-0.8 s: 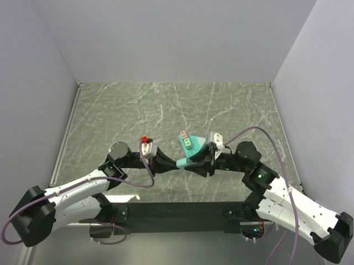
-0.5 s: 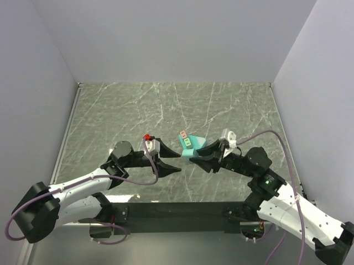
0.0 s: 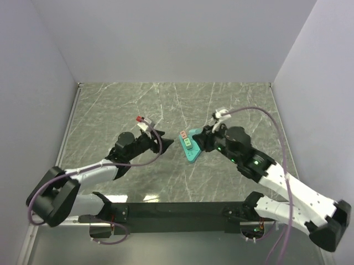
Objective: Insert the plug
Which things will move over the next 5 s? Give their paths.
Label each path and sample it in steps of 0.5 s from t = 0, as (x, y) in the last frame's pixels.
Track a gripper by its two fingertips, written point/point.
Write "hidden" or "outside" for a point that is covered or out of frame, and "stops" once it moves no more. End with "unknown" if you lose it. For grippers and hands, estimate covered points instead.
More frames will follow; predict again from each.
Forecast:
robot's left gripper: (165, 133)/(173, 140) (170, 126)/(180, 130) (173, 128)/(182, 132) (175, 129)/(183, 132) (175, 129)/(184, 132) (176, 129)/(185, 132) (176, 129)/(185, 133) (178, 131)/(187, 134) (181, 130)/(188, 133) stops
robot's right gripper: (193, 136)/(199, 133) (191, 145)/(197, 143) (189, 151)/(195, 149) (189, 152)/(194, 150) (190, 152)/(196, 150) (189, 152)/(195, 150) (189, 152)/(195, 150) (189, 151)/(194, 149) (189, 150)/(194, 149) stops

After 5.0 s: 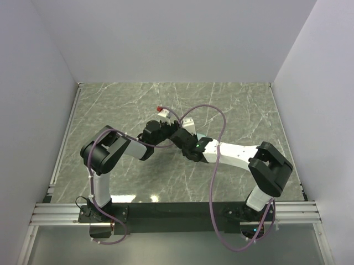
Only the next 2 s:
robot's left gripper: (180, 127)/(189, 131) (173, 122)/(185, 126) (146, 118)/(161, 118) (120, 122)/(137, 117) (112, 127)/(130, 120)
robot's right gripper: (187, 148)/(193, 147) (188, 148)/(196, 146) (188, 144)/(205, 141) (214, 124)/(231, 128) (225, 122)/(241, 128)

